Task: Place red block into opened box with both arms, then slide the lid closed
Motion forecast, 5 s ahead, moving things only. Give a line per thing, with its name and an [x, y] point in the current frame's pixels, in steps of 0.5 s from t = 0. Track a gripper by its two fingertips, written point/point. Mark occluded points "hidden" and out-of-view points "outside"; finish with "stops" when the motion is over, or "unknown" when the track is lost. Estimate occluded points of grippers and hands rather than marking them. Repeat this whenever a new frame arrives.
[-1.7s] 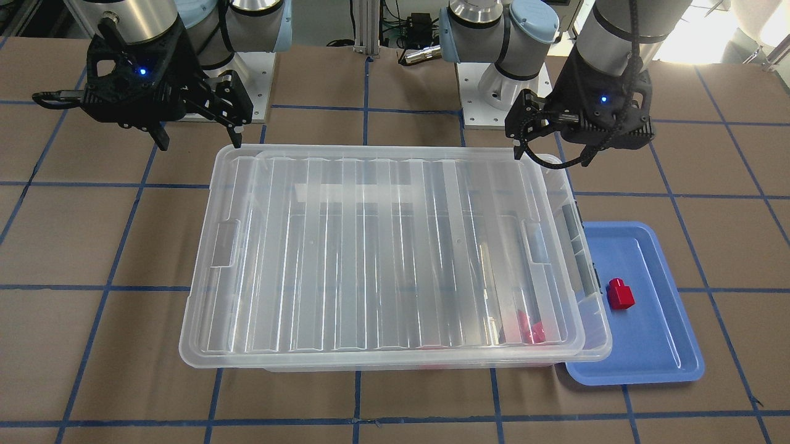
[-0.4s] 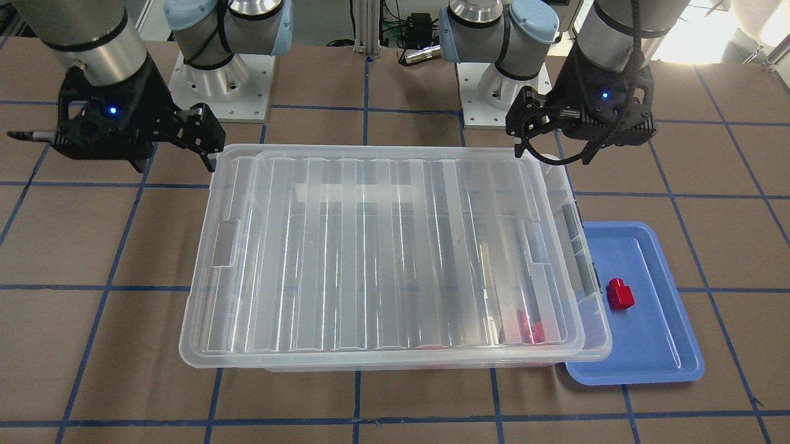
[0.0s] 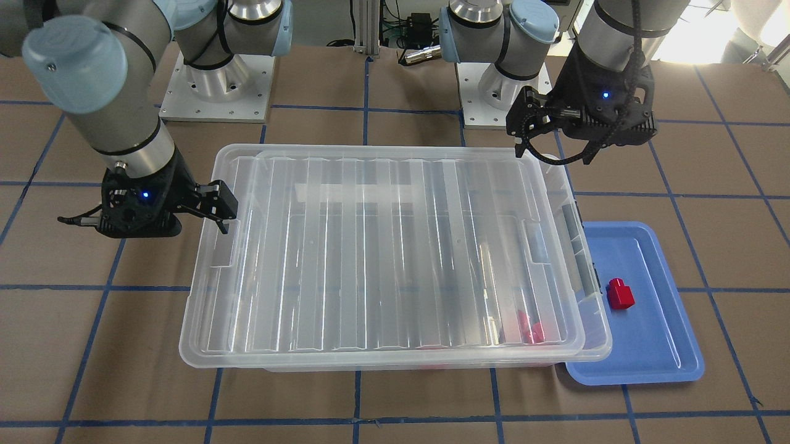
clear plastic lid: [380, 248] [365, 248] [345, 248] [310, 247] [274, 245] stops
red block: [620, 294] [620, 294] [620, 294] [620, 294] [620, 294] [620, 294] [620, 294] [620, 294] [620, 294] [644, 281] [671, 268]
robot's left gripper: [580, 161]/[519, 155] [580, 161]/[519, 154] [584, 161]/[523, 155] [651, 183]/[595, 184] [697, 243]/[645, 240] [693, 285]/[646, 281] [673, 304]/[630, 299] [642, 307]/[603, 303] [631, 299]/[602, 297] [637, 298]/[621, 297] [680, 275]/[660, 273]
robot's right gripper: [223, 224]/[165, 226] [220, 243]/[164, 245] [172, 243]/[112, 242] [115, 238]/[51, 236] [103, 236]/[39, 233] [98, 233]/[32, 229] [87, 198]/[11, 193] [160, 154]/[89, 152] [227, 154]/[162, 150] stops

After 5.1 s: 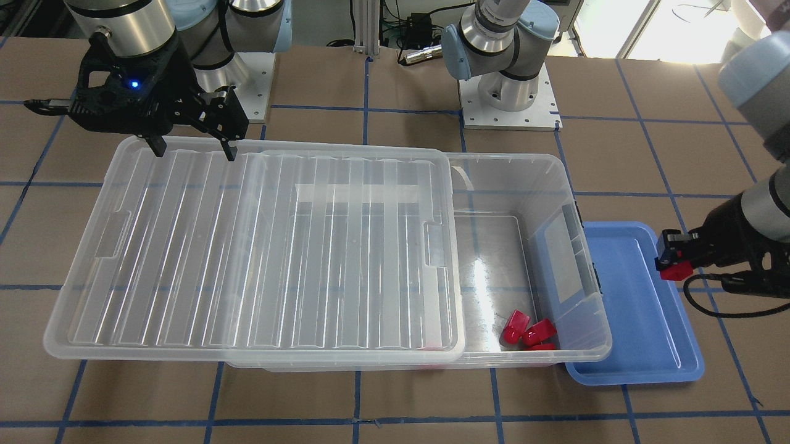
clear plastic lid: [270, 245] [270, 245] [270, 245] [270, 245] [270, 245] [270, 245] [270, 245] [270, 245] [275, 245] [285, 245] [295, 245]
red block: [674, 266] [590, 249] [527, 237] [517, 240] [506, 243] [499, 245] [496, 244] stops
robot's left gripper: [673, 270]/[653, 268] [566, 230]/[545, 229] [529, 243]/[511, 242] [514, 246]/[497, 245] [508, 245]/[492, 244] [504, 244]/[488, 243] [509, 245]/[486, 244] [539, 241]/[491, 238] [555, 205]/[497, 199] [574, 167]/[511, 161] [579, 159]/[515, 154]
robot's right gripper: [230, 155]/[165, 152] [229, 155]/[165, 151] [229, 155]/[164, 151] [228, 154]/[163, 151] [222, 155]/[157, 151] [201, 157]/[134, 154] [111, 151]/[41, 156] [59, 142]/outside [46, 161]/outside [69, 203]/[13, 204] [100, 213]/[46, 213]

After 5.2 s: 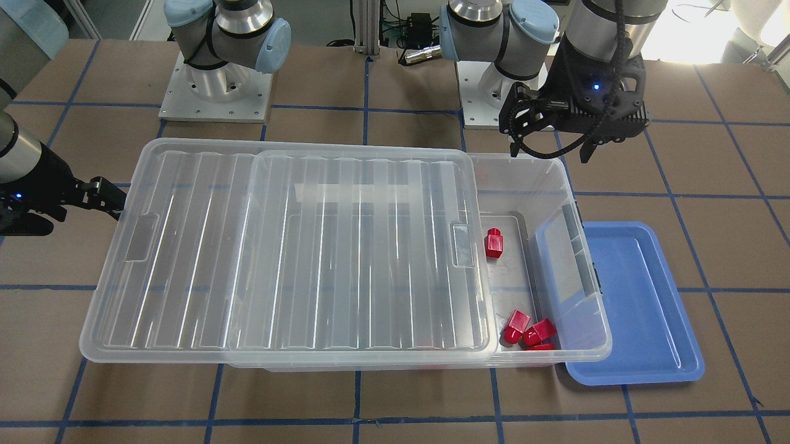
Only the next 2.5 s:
clear plastic lid: [299, 245] [363, 248] [399, 248] stops
robot's right gripper: [120, 216]/[66, 216] [180, 228]/[125, 229] [214, 241]/[159, 244] [192, 214]/[127, 216] [221, 158]/[152, 159] [238, 155]/[170, 157]

